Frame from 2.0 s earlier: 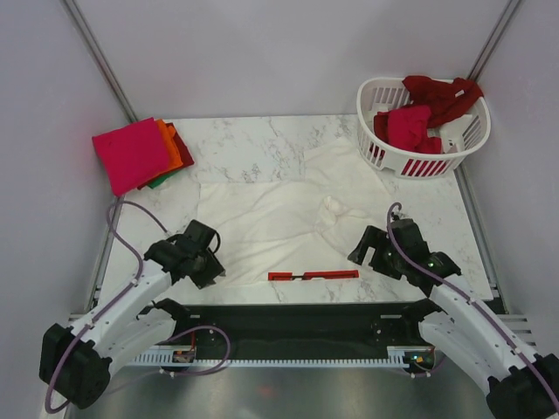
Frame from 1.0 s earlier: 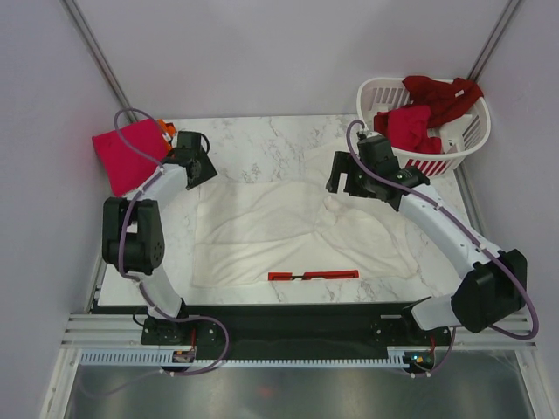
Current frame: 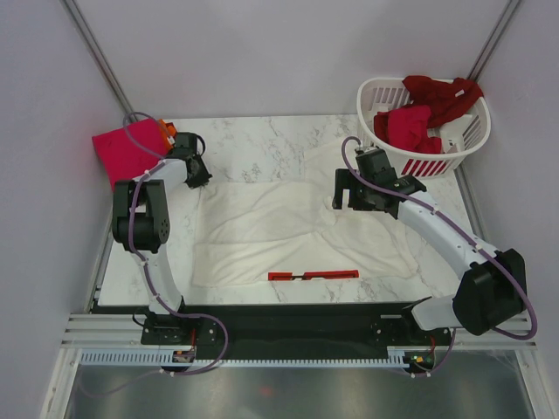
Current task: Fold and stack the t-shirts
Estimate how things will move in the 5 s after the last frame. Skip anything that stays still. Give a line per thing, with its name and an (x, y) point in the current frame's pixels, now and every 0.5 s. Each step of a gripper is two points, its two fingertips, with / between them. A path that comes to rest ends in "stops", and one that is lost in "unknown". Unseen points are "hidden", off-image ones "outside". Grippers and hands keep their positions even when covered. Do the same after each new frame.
white t-shirt with red Coca-Cola print: (303, 223) (292, 222) (282, 220) (274, 218) (274, 218) (274, 217) (274, 216) (274, 222) (272, 231) (270, 240) (268, 242)
robot's left gripper: (206, 183)/(206, 183) (167, 175)/(167, 175) (183, 196)/(183, 196) (189, 195)/(189, 195) (190, 195)/(190, 195) (189, 195)/(189, 195) (187, 194)/(187, 194) (181, 201)/(181, 201) (166, 214)/(166, 214) (153, 225)/(153, 225) (156, 234)/(156, 234)
robot's right gripper: (334, 204)/(362, 205) (322, 183)/(350, 185) (302, 133)/(325, 136) (309, 136)/(329, 139) (312, 138)/(312, 138) (308, 137)/(308, 137) (314, 118)/(314, 118) (319, 146)/(319, 146) (341, 161)/(341, 161) (359, 193)/(359, 193) (368, 205)/(368, 205)

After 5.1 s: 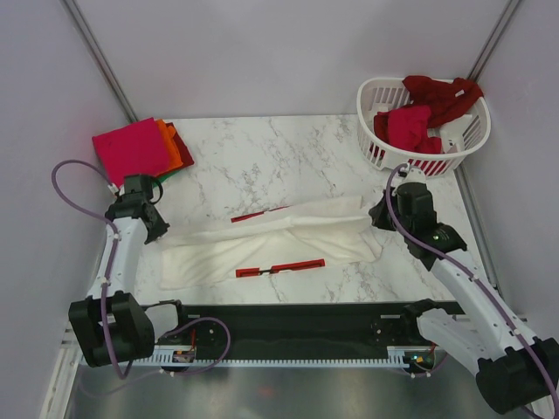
white t-shirt with red Coca-Cola print: (267, 242) (266, 242) (262, 240) (253, 232) (243, 225) (233, 217) (232, 212) (248, 198) (260, 190) stops
robot's left gripper: (154, 238)/(158, 235) (148, 238)/(163, 229) (192, 242)/(205, 236) (196, 239)/(210, 232) (198, 235)/(212, 230) (197, 234)/(211, 229) (198, 234)/(212, 230) (201, 236)/(215, 232) (198, 236)/(212, 232) (192, 232)/(207, 228) (192, 232)/(207, 228)
robot's right gripper: (371, 211)/(371, 211) (357, 233)/(383, 241) (339, 242)/(363, 251) (300, 166)/(321, 175) (284, 138)/(302, 146) (290, 166)/(307, 172) (278, 170)/(291, 175) (302, 148)/(308, 151) (311, 180)/(332, 187) (257, 253)/(277, 254) (246, 275)/(261, 275)

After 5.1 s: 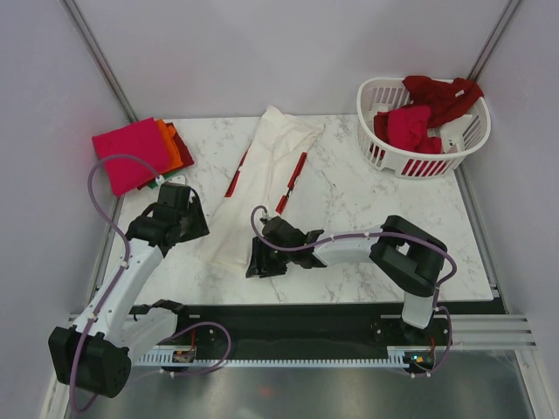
white t-shirt with red Coca-Cola print: (260, 190) (260, 190) (270, 200) (285, 212) (286, 212) (286, 212) (286, 212) (286, 212) (286, 211) (284, 198) (283, 193)
robot's left gripper: (192, 232)/(207, 228) (192, 232)/(207, 228) (205, 235)/(220, 232) (233, 274)/(255, 273) (244, 295)/(265, 293) (249, 295)/(265, 293) (261, 293)/(261, 293) (269, 304)/(269, 304) (268, 279)/(268, 279) (248, 241)/(248, 241) (249, 210)/(249, 210)
robot's right gripper: (248, 275)/(260, 275) (251, 269)/(256, 269) (287, 279)/(287, 279) (319, 288)/(341, 288) (321, 292)/(340, 292) (317, 291)/(328, 292) (321, 294)/(321, 294) (332, 300)/(332, 300) (322, 262)/(322, 262) (320, 224)/(320, 224) (317, 203)/(317, 203)

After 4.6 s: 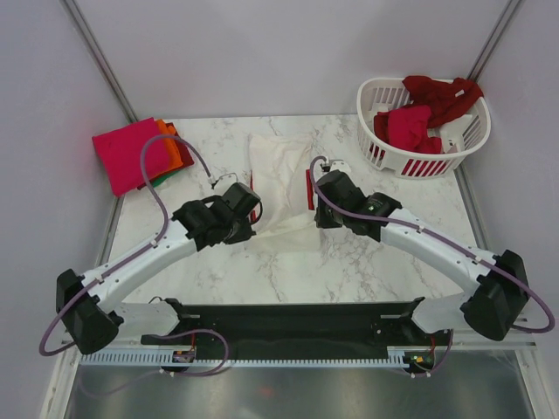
white t-shirt with red Coca-Cola print: (283, 194) (283, 192) (282, 187) (281, 185) (281, 184) (282, 182) stops
robot's left gripper: (247, 233)/(247, 233) (252, 203)/(252, 203) (252, 192)/(252, 192) (238, 172)/(261, 168) (237, 194)/(246, 192) (263, 197)/(267, 196) (252, 163)/(266, 160) (234, 201)/(251, 196) (233, 227)/(249, 222) (237, 227)/(253, 221) (242, 228)/(254, 223)
robot's right gripper: (318, 217)/(318, 217) (317, 197)/(317, 197) (312, 190)/(312, 190) (306, 164)/(331, 166) (313, 194)/(317, 195) (297, 197)/(297, 197) (294, 153)/(302, 154) (306, 186)/(326, 189) (307, 222)/(322, 228) (308, 227)/(310, 228) (308, 228)/(308, 228)

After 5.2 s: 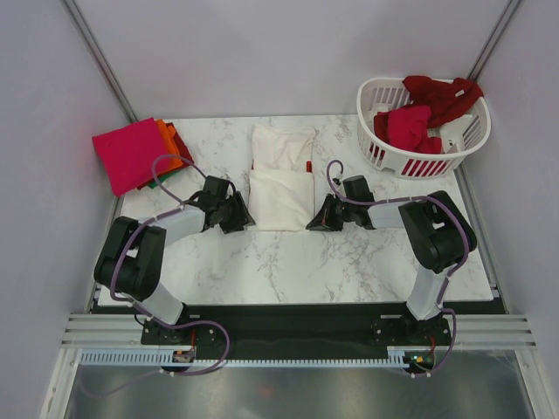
white t-shirt with red Coca-Cola print: (282, 179) (282, 179) (283, 194) (282, 206) (281, 214) (282, 205) (282, 198) stops
robot's left gripper: (244, 227)/(254, 223) (253, 226)/(253, 226) (256, 241)/(256, 241) (246, 264)/(246, 264) (245, 224)/(245, 224) (247, 185)/(247, 185) (255, 165)/(255, 165) (255, 170)/(257, 170) (238, 152)/(254, 148) (260, 203)/(265, 203) (258, 211)/(261, 210)
robot's right gripper: (308, 228)/(308, 228) (308, 228)/(308, 228) (318, 241)/(318, 241) (323, 255)/(323, 255) (318, 213)/(318, 213) (320, 181)/(320, 181) (317, 170)/(317, 170) (307, 173)/(326, 175) (310, 152)/(322, 153) (299, 204)/(299, 204) (306, 216)/(306, 216)

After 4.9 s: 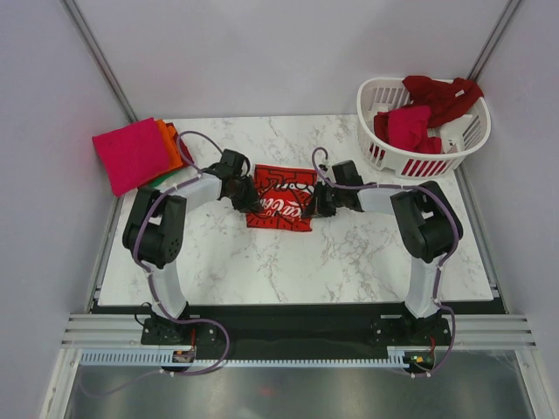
white t-shirt with red Coca-Cola print: (282, 197) (279, 199) (276, 201) (279, 203) (280, 203) (280, 203) (283, 205) (285, 209) (257, 192) (233, 181) (231, 182)
robot's left gripper: (258, 211)/(261, 210) (243, 194)/(258, 189) (245, 221)/(256, 218) (249, 225)/(257, 223) (226, 192)/(244, 188) (240, 181)/(258, 177) (253, 182)/(264, 177) (273, 185)/(273, 185) (238, 155)/(238, 155) (221, 142)/(221, 142) (231, 165)/(242, 156)
robot's right gripper: (305, 216)/(305, 216) (306, 195)/(309, 195) (291, 221)/(291, 221) (303, 233)/(303, 233) (317, 213)/(336, 209) (329, 226)/(349, 221) (325, 226)/(347, 220) (326, 228)/(348, 222) (327, 226)/(349, 220) (327, 227)/(349, 220) (310, 226)/(332, 220)

